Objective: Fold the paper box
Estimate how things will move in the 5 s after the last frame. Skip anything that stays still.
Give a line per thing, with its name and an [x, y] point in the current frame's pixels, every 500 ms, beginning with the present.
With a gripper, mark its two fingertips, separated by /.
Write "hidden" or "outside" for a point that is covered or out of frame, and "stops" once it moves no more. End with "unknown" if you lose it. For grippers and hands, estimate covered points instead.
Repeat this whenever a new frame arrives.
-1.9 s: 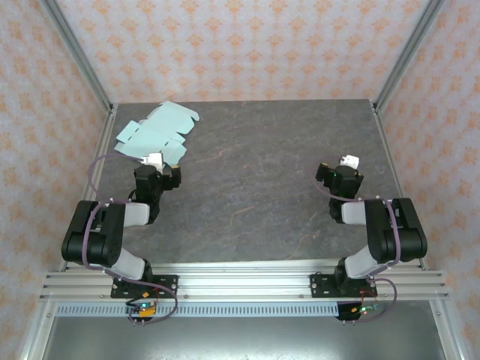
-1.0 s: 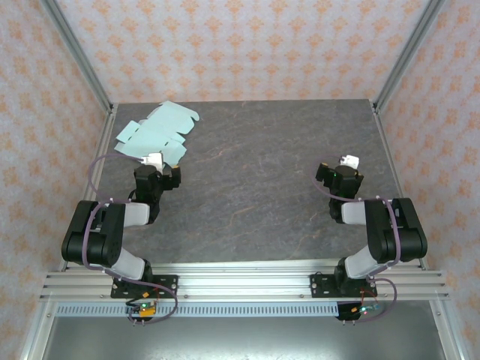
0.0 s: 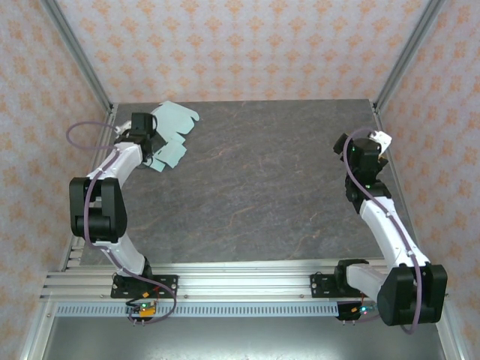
light blue paper box: [158, 134] [158, 134] [160, 133] [164, 132] [174, 132] [181, 138] [179, 143] [175, 148] [172, 153] [205, 158] [247, 163]
robot's left gripper: [132, 158]/[153, 142] [156, 160]/[166, 142] [165, 161]/[172, 147] [173, 153]/[174, 152] [183, 148]/[183, 148] [186, 150]/[186, 150] [185, 155]/[185, 155] [187, 156]/[187, 156] [187, 156]/[187, 156] [179, 145]/[184, 119] [145, 110]/[165, 93]
robot's right gripper: [349, 138]/[374, 154] [344, 147]/[369, 162] [343, 149]/[368, 165] [343, 149]/[366, 166] [335, 147]/[358, 161] [253, 182]/[273, 162] [215, 171]/[229, 147] [200, 178]/[211, 155] [201, 156]/[204, 151] [219, 145]/[219, 145] [258, 129]/[259, 129]

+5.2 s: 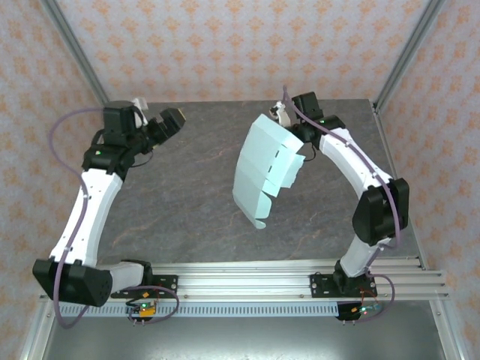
light blue paper box: [264, 165] [261, 178] [248, 179] [250, 186] [250, 186] [253, 186] [259, 184] [263, 182] [263, 180] [261, 181] [262, 173]
robot's left gripper: [161, 133]/[181, 118] [177, 155]/[194, 140] [186, 158]/[202, 145] [198, 170]/[215, 158] [219, 160]/[234, 157] [224, 171]/[227, 171] [226, 184]/[226, 184] [224, 173]/[224, 173] [228, 175]/[228, 175] [224, 174]/[224, 174] [208, 169]/[226, 168]
robot's right gripper: [258, 144]/[259, 144] [276, 162]/[277, 163] [286, 176]/[288, 177] [287, 173]/[297, 174] [314, 142]/[341, 154] [265, 160]/[289, 171] [262, 160]/[280, 180] [254, 137]/[260, 162] [250, 131]/[254, 152] [255, 145]/[256, 151] [255, 148]/[255, 148]

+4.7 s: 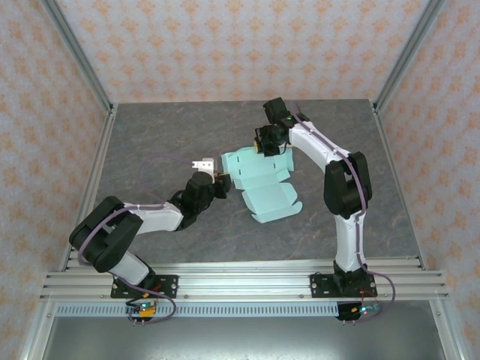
light blue paper box: [263, 180] [262, 168] [262, 164] [262, 166] [263, 167] [264, 169] [265, 169] [267, 170] [266, 170] [262, 169] [262, 167]
robot's left gripper: [220, 175]/[227, 175] [192, 170]/[213, 167] [202, 169]/[222, 167] [215, 177]/[234, 183] [230, 176]/[242, 182] [223, 180]/[238, 188] [217, 178]/[231, 185] [236, 179]/[248, 186] [237, 175]/[248, 181] [213, 165]/[229, 169] [222, 165]/[236, 170]
robot's right gripper: [257, 148]/[257, 149] [252, 142]/[253, 142] [253, 144]/[253, 145] [252, 147]/[252, 147] [252, 147]/[252, 148] [253, 149]/[253, 150] [251, 153]/[251, 154] [254, 152]/[255, 152] [247, 152]/[247, 153] stops

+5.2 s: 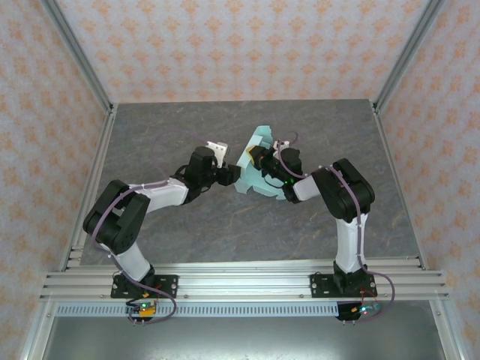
light blue paper box: [263, 166] [257, 166] [256, 164] [255, 162] [258, 163] [263, 165] [268, 169] [265, 174] [265, 175] [262, 191] [261, 197]
robot's left gripper: [225, 164]/[238, 168] [219, 178]/[232, 184] [221, 192]/[234, 199] [213, 185]/[228, 191] [230, 170]/[239, 175] [233, 170]/[244, 174] [236, 167]/[247, 171] [234, 167]/[240, 168] [236, 165]/[241, 166] [238, 173]/[243, 176] [239, 178]/[243, 181]
robot's right gripper: [247, 150]/[247, 151] [242, 153]/[242, 154] [243, 150]/[243, 151] [241, 147]/[241, 148] [241, 148]/[241, 148] [244, 149]/[244, 149] [249, 151]/[249, 151] [248, 151]/[248, 152] [255, 159]/[256, 169] [294, 140]/[309, 153] [277, 166]/[296, 167]

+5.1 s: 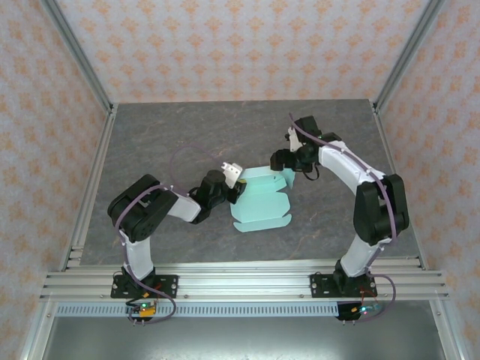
light blue paper box: [261, 197] [261, 197] [257, 200] [243, 204] [242, 207] [241, 208] [239, 209] [229, 212] [221, 215] [221, 215] [225, 215]
robot's left gripper: [239, 178]/[244, 181] [239, 178]/[244, 182] [237, 178]/[244, 182] [226, 180]/[236, 184] [230, 178]/[239, 182] [232, 180]/[241, 185] [224, 184]/[235, 188] [216, 176]/[228, 181] [198, 158]/[212, 161] [183, 175]/[197, 172] [181, 174]/[193, 168]
robot's right gripper: [274, 167]/[293, 168] [272, 165]/[292, 163] [257, 166]/[271, 163] [261, 180]/[272, 178] [254, 172]/[269, 170] [249, 177]/[261, 175] [249, 179]/[260, 177] [250, 185]/[262, 182] [248, 178]/[261, 176] [241, 190]/[251, 183] [249, 178]/[251, 176]

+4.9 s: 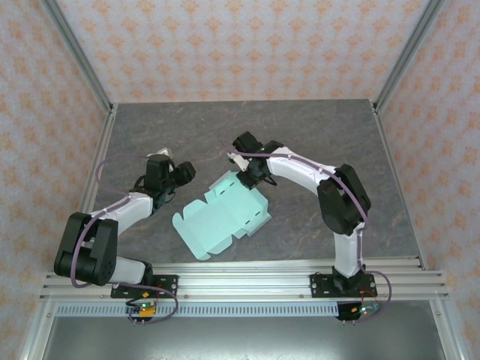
light blue paper box: [222, 215] [239, 213] [250, 211] [250, 211] [249, 212] [243, 209] [245, 204] [248, 201] [249, 201] stops
robot's left gripper: [178, 173]/[191, 168] [185, 171]/[197, 166] [186, 176]/[197, 171] [187, 177]/[198, 172] [187, 178]/[199, 174] [187, 179]/[199, 175] [190, 177]/[201, 174] [205, 179]/[216, 181] [199, 176]/[212, 178] [207, 183]/[218, 185] [219, 187]/[226, 191]
robot's right gripper: [247, 182]/[250, 180] [252, 166]/[260, 155] [261, 171]/[271, 159] [259, 173]/[261, 171] [262, 174]/[270, 163] [261, 181]/[262, 179] [257, 168]/[258, 165] [254, 175]/[254, 172] [250, 165]/[251, 162] [249, 170]/[248, 167] [245, 169]/[244, 167]

